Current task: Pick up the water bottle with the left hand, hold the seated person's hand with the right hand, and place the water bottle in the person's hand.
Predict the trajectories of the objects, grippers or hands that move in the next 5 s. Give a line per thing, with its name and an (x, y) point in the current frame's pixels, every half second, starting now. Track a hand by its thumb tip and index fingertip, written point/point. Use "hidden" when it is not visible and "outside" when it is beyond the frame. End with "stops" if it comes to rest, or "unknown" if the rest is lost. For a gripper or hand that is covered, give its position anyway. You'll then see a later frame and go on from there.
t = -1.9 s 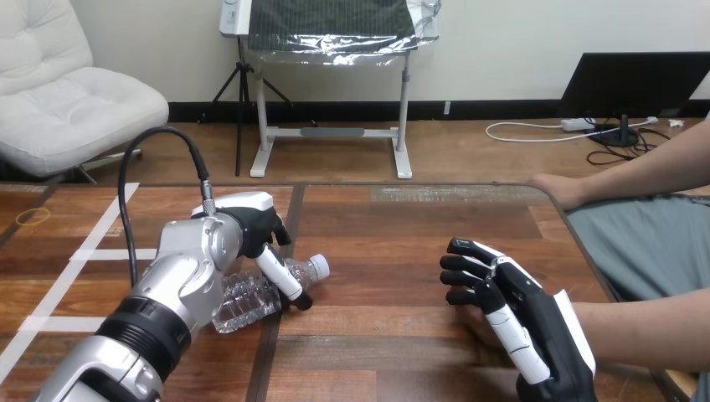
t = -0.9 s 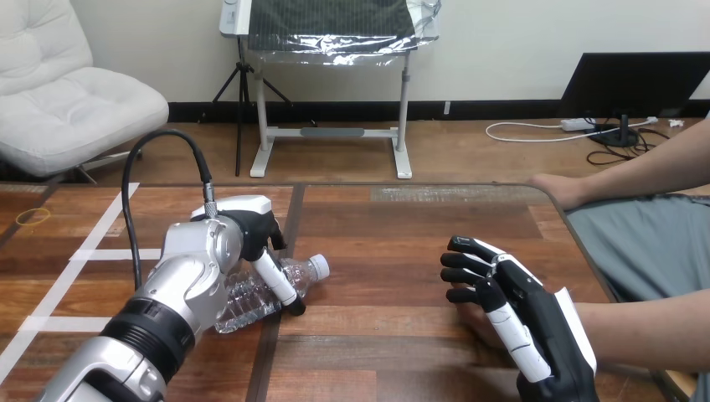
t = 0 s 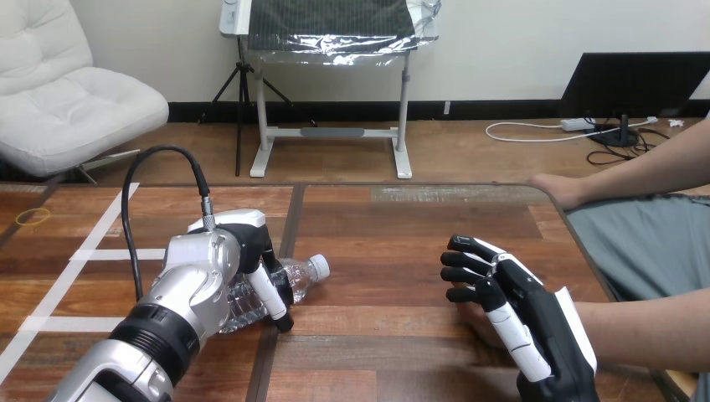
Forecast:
clear plastic water bottle: (266, 294) (266, 294) (264, 294) (264, 291) (265, 289) (269, 285) (275, 279) (279, 278) (271, 288) (255, 279) (241, 243)
left robot hand: (286, 328)/(273, 268) (282, 327)/(271, 270) (276, 325)/(270, 272) (278, 323)/(270, 269) (279, 320)/(270, 266) (290, 312)/(280, 265) (308, 300)/(298, 267) (321, 293)/(310, 269) (315, 298)/(300, 276) (301, 285)/(283, 263) (290, 249)/(270, 225)
right robot hand: (483, 282)/(449, 243) (484, 281)/(450, 242) (485, 281)/(451, 242) (484, 281)/(451, 243) (484, 282)/(451, 243) (486, 286)/(453, 245) (489, 292)/(458, 249) (492, 297)/(465, 253) (504, 296)/(489, 249) (552, 267)/(546, 210) (612, 210)/(613, 145)

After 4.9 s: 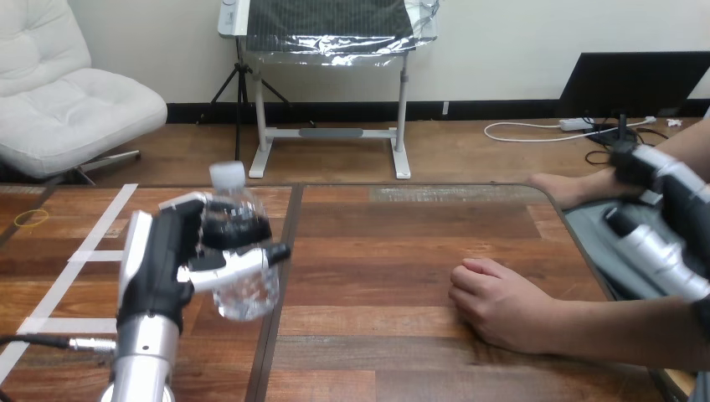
clear plastic water bottle: (240, 244) (245, 235) (248, 233) (250, 230) (250, 228) (250, 228) (245, 226) (239, 225) (235, 224) stops
left robot hand: (288, 251)/(268, 227) (295, 243)/(274, 219) (297, 241)/(277, 217) (299, 239)/(279, 215) (300, 237)/(280, 213) (300, 237)/(280, 213) (295, 234)/(275, 210) (290, 232)/(269, 208) (286, 231)/(265, 207) stops
right robot hand: (610, 213)/(611, 150) (621, 197)/(622, 126) (587, 235)/(600, 162) (557, 269)/(577, 191) (542, 294)/(559, 203) (541, 311)/(554, 210) (548, 330)/(544, 229) (554, 344)/(538, 247) (558, 351)/(539, 260) (560, 351)/(543, 265) (558, 349)/(546, 266)

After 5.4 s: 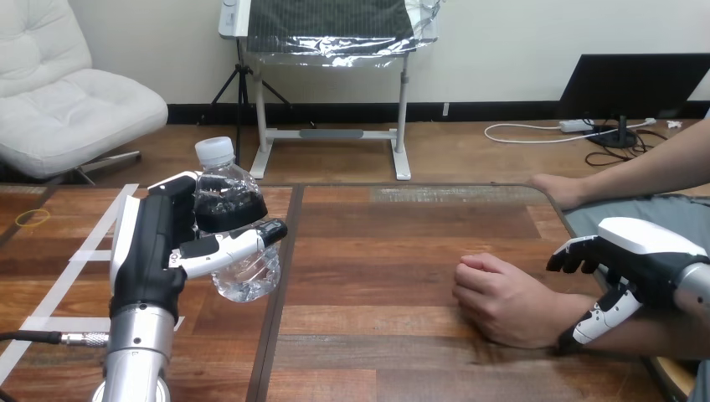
clear plastic water bottle: (233, 222) (231, 220) (228, 218) (226, 215) stops
left robot hand: (285, 228)/(263, 204) (283, 225)/(261, 202) (281, 223)/(259, 200) (279, 221)/(257, 198) stops
right robot hand: (557, 348)/(548, 268) (556, 349)/(548, 272) (557, 351)/(547, 275) (559, 353)/(546, 278) (559, 353)/(546, 281) (558, 350)/(550, 285) (555, 343)/(556, 288) (559, 347)/(560, 290) (566, 361)/(562, 292) (570, 369)/(562, 294) (568, 368)/(560, 294)

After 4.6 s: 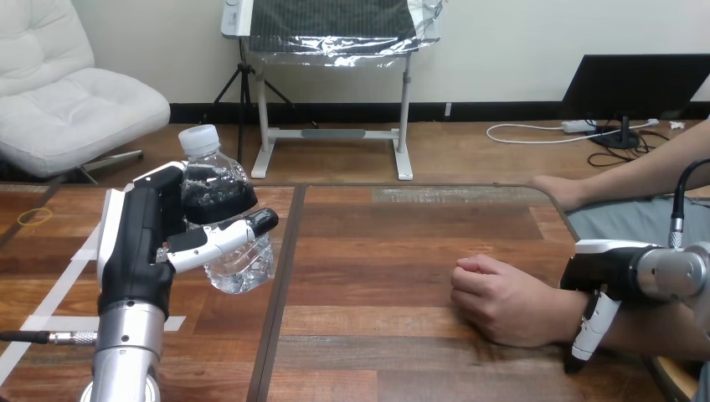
clear plastic water bottle: (223, 212) (223, 212) (223, 212) (223, 212) (224, 212) (227, 212) (231, 212) (238, 207) (249, 201) (270, 194) (289, 184)
left robot hand: (276, 218)/(254, 194) (276, 218)/(254, 194) (276, 218)/(254, 194) (277, 218)/(254, 194) (278, 218)/(255, 195) (280, 219)/(258, 195) (283, 219)/(262, 195) (288, 213)/(267, 190) (298, 208)/(277, 185) (316, 201)/(296, 178) (334, 189)/(314, 168)
right robot hand: (570, 370)/(561, 294) (568, 368)/(559, 294) (567, 366)/(560, 294) (565, 364)/(559, 292) (562, 364)/(558, 291) (560, 364)/(557, 290) (556, 358)/(556, 284) (548, 342)/(550, 272) (540, 333)/(543, 262) (533, 332)/(534, 258) (526, 331)/(526, 255)
human hand on the left: (457, 261)/(455, 273) (457, 261)/(454, 273) (457, 260)/(453, 272) (457, 259)/(452, 272) (456, 258)/(450, 271) (454, 258)/(449, 271) (450, 251)/(445, 264) (443, 239)/(429, 253) (433, 232)/(410, 249) (423, 231)/(390, 256) (415, 228)/(374, 262)

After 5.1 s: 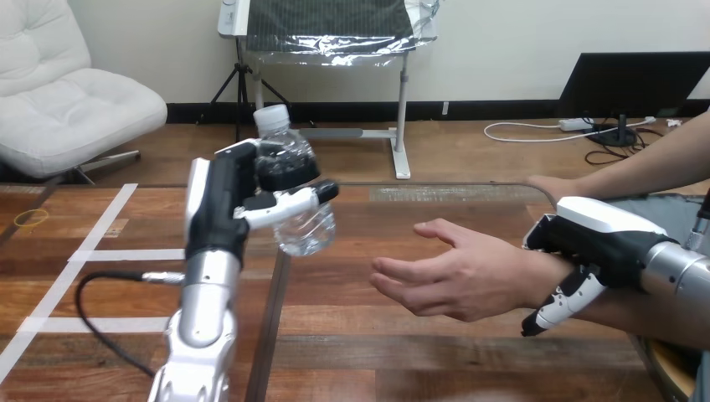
clear plastic water bottle: (291, 182) (325, 175) (351, 170) (363, 170) (374, 170) (382, 170) (384, 171) (387, 171) (390, 172) (395, 175) (397, 181)
left robot hand: (336, 188)/(316, 167) (369, 182)/(349, 161) (396, 178)/(376, 157) (409, 177)/(387, 158) (423, 177)/(399, 158) (432, 177)/(408, 160) (435, 179)/(410, 161) (435, 177)/(411, 161) (432, 169)/(411, 160) (419, 158)/(402, 151) (400, 155)/(392, 145)
right robot hand: (525, 331)/(525, 254) (511, 324)/(512, 245) (501, 319)/(502, 238) (496, 317)/(497, 236) (491, 316)/(492, 234) (489, 315)/(489, 233) (490, 317)/(489, 233) (493, 318)/(491, 235) (487, 316)/(487, 235) (470, 306)/(481, 234) (465, 287)/(480, 225)
human hand on the left: (414, 228)/(373, 262) (406, 211)/(357, 251) (402, 200)/(347, 241) (407, 198)/(352, 232) (412, 197)/(356, 224) (416, 197)/(359, 218) (418, 196)/(360, 219) (422, 195)/(362, 221) (424, 195)/(364, 223) (428, 198)/(368, 222) (430, 202)/(371, 225)

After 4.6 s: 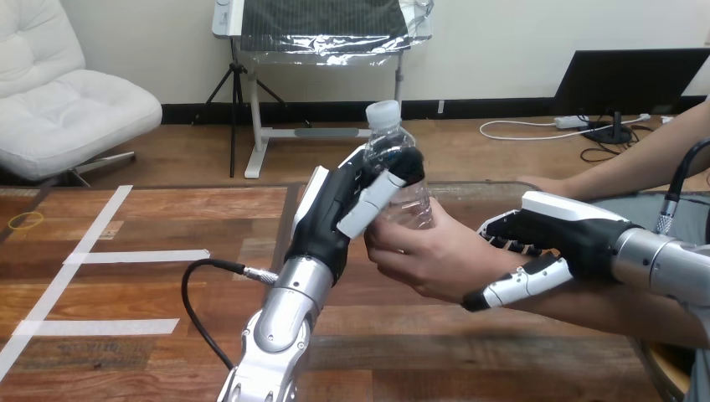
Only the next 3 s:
clear plastic water bottle: (396, 177) (397, 182) (398, 188) (398, 193) (401, 191) (403, 187) (407, 179)
left robot hand: (415, 155)/(399, 148) (395, 155)/(389, 144) (375, 154)/(378, 141) (355, 153)/(367, 138) (320, 172)/(336, 140) (272, 198)/(303, 156) (242, 218)/(287, 177)
right robot hand: (465, 302)/(479, 233) (466, 282)/(481, 222) (466, 262)/(482, 210) (467, 242)/(484, 199) (490, 213)/(508, 159) (512, 216)/(511, 154) (518, 245)/(491, 177)

